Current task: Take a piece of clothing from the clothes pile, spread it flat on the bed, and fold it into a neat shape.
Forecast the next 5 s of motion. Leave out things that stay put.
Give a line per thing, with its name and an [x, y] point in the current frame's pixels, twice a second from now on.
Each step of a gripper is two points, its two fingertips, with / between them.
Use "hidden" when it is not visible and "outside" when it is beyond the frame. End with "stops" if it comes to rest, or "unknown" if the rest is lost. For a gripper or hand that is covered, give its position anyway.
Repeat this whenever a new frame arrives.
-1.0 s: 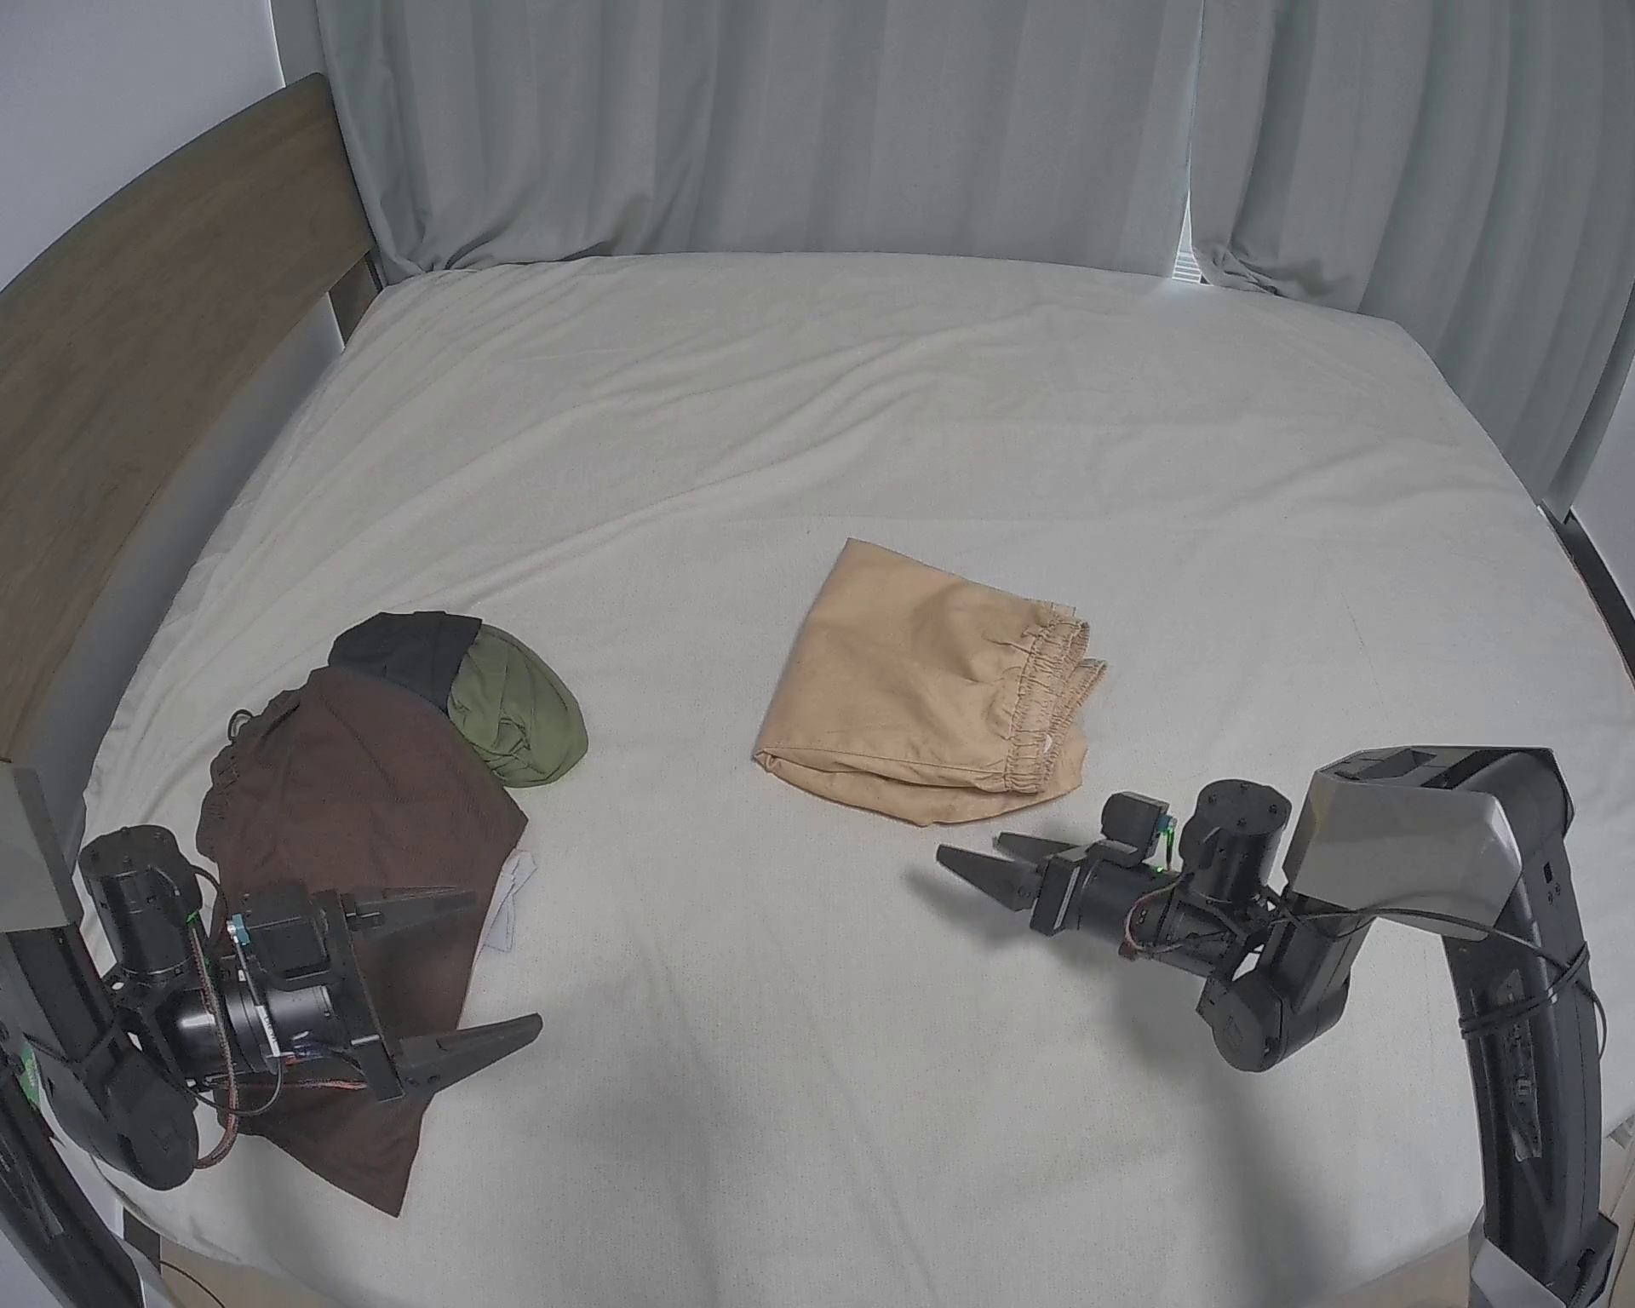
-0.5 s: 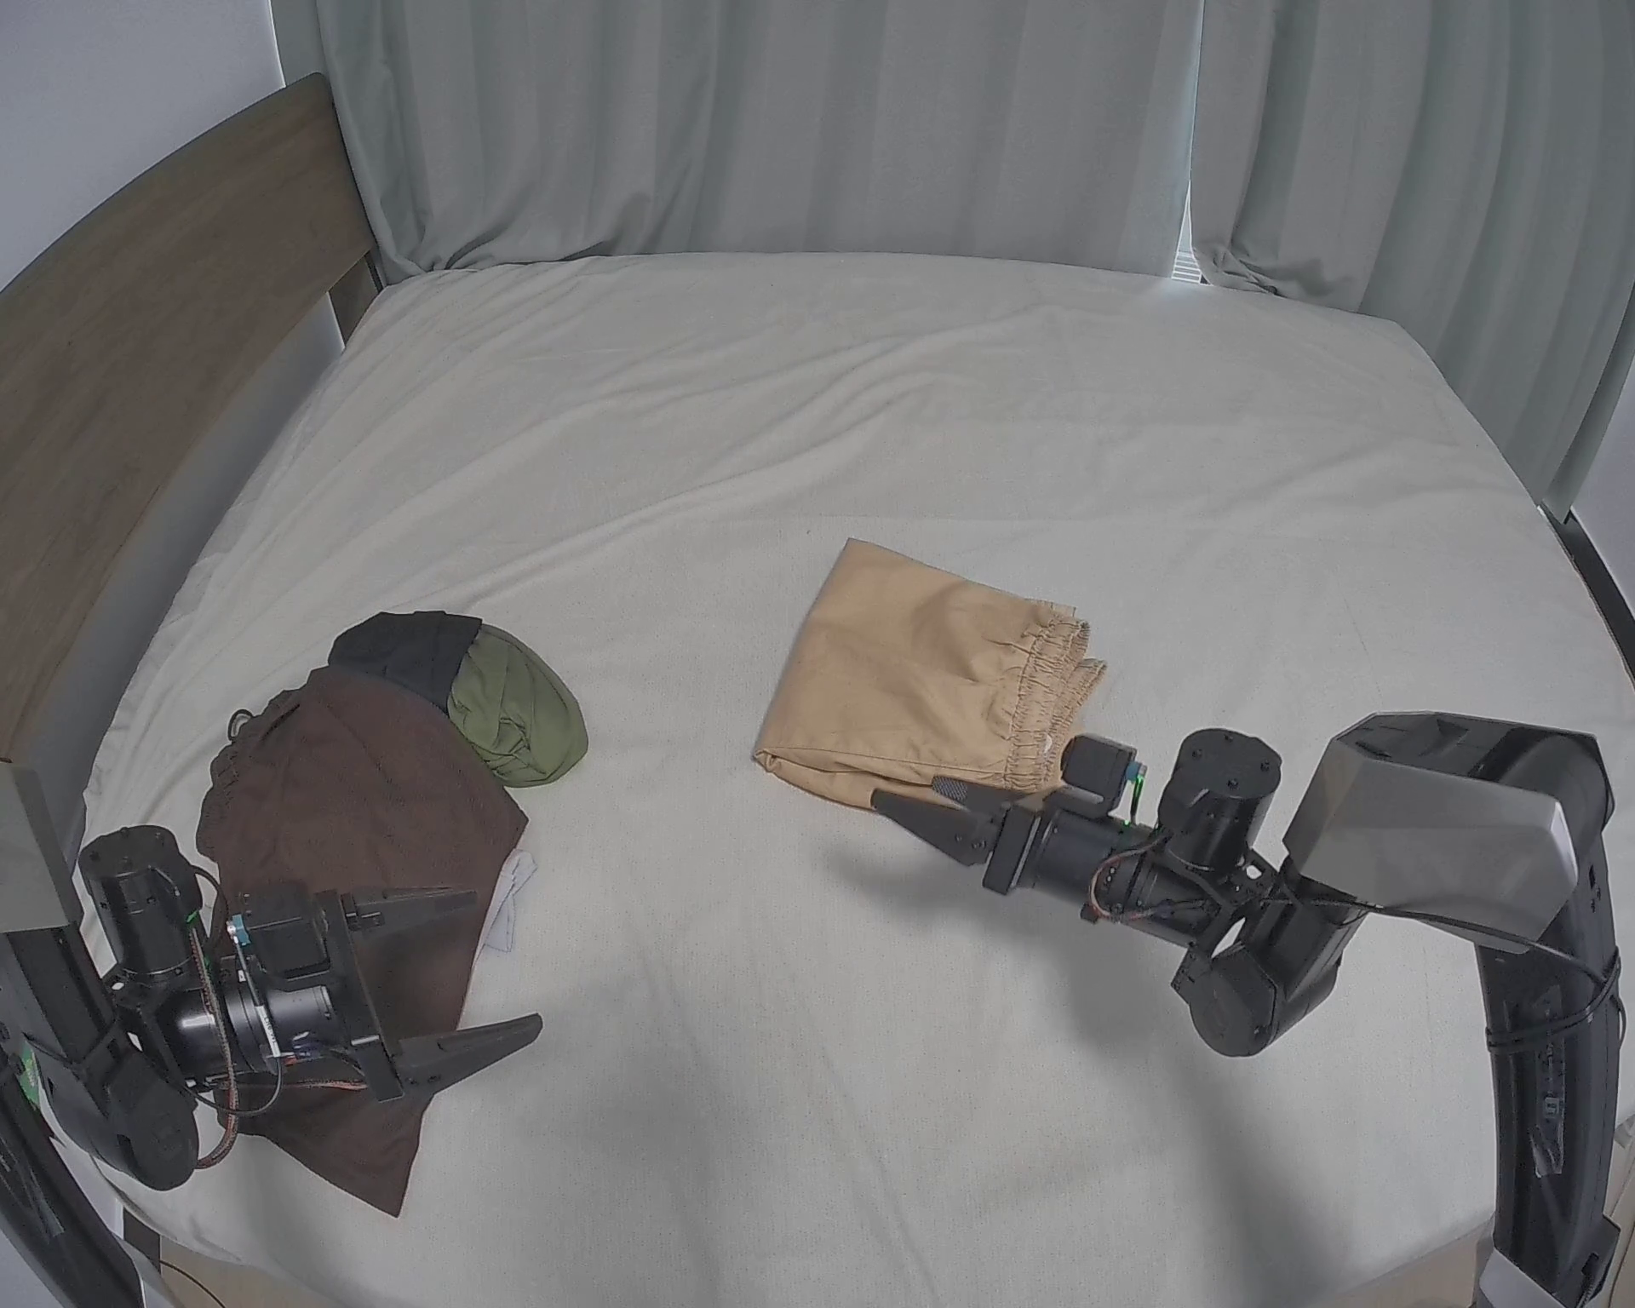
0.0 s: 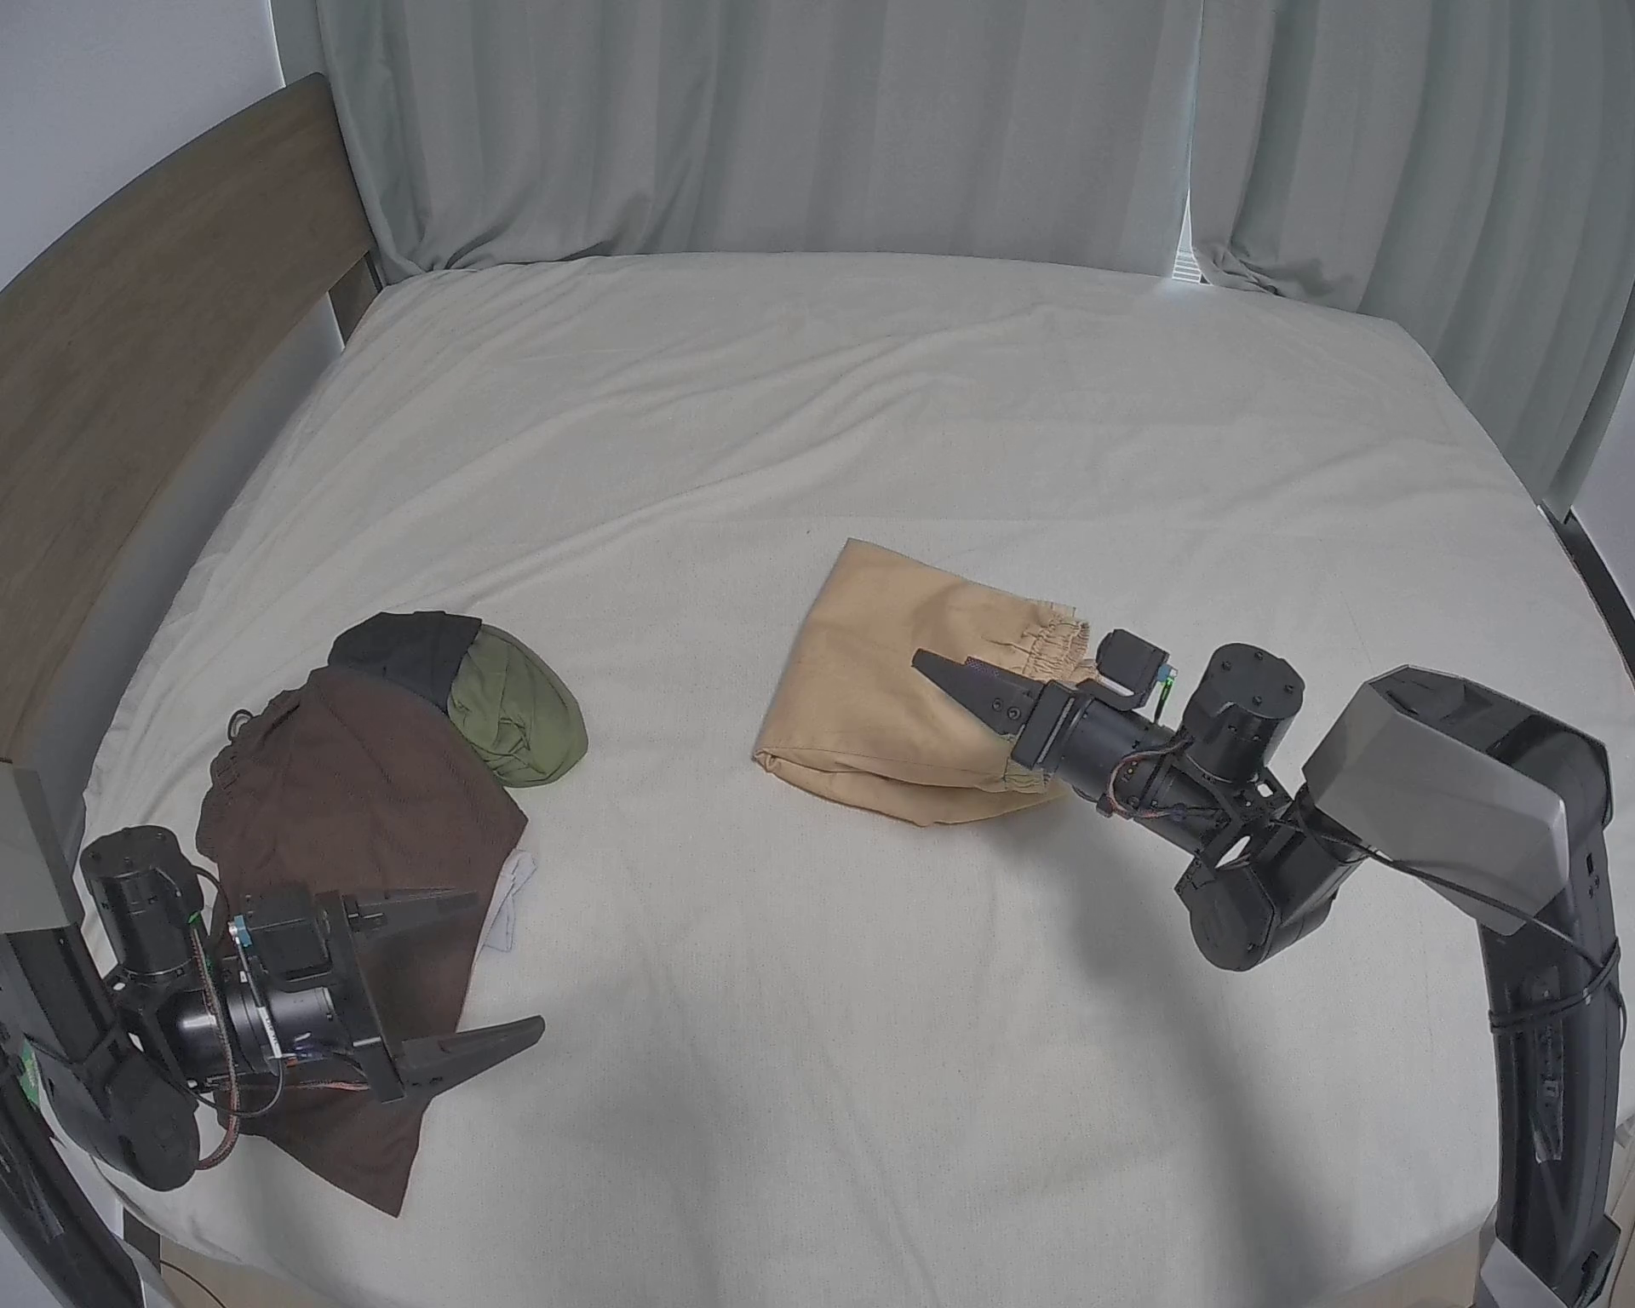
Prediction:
robot's left gripper: [474, 895]/[534, 1020] [476, 896]/[536, 1021] [476, 896]/[536, 1021] [482, 899]/[541, 1027] [511, 923]/[567, 1067] [560, 976]/[609, 1141] [587, 995]/[630, 1194] [617, 1045]/[648, 1299] [519, 1035]/outside [301, 1035]/outside [173, 1129]/outside
robot's right gripper: [921, 653]/[971, 660] [952, 688]/[1001, 694] [959, 733]/[1011, 734] [965, 726]/[1019, 728] [1026, 779]/[1101, 748] [1133, 775]/[1227, 727] [1277, 776]/[1364, 718] [1460, 823]/[1537, 753] [1532, 962]/[1605, 861] [1587, 1060]/outside [1545, 1113]/[1629, 989]

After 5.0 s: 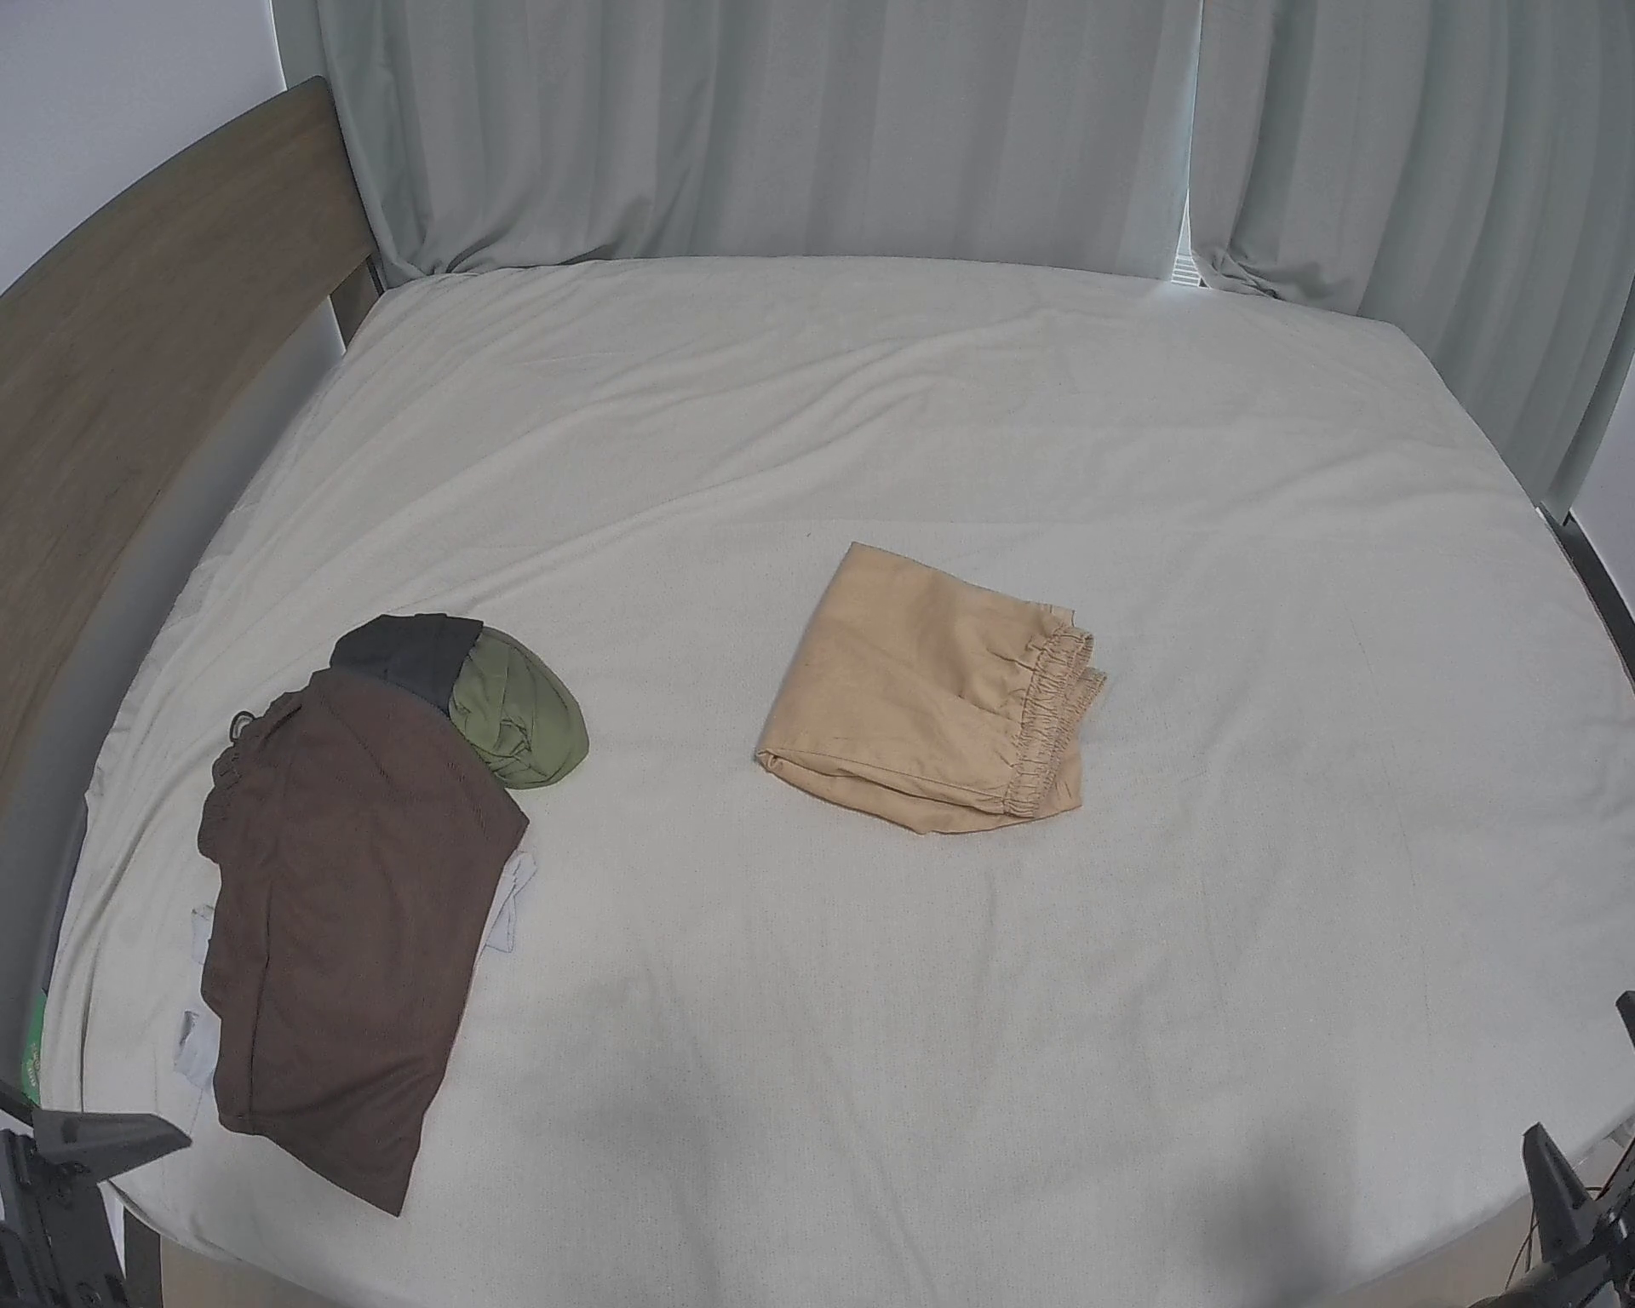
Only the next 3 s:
robot's left gripper: [173, 1129]/outside [95, 1083]/[223, 1286] [74, 1074]/[208, 1259] [86, 1079]/[211, 1207] [85, 1085]/[207, 1186] [68, 1086]/[180, 1155] [72, 1093]/[188, 1160]
robot's right gripper: [1545, 1113]/[1629, 989] [1518, 1125]/[1617, 1020] [1523, 1121]/[1621, 1018] [1534, 1105]/[1630, 1014] [1541, 1092]/[1626, 1032] stops

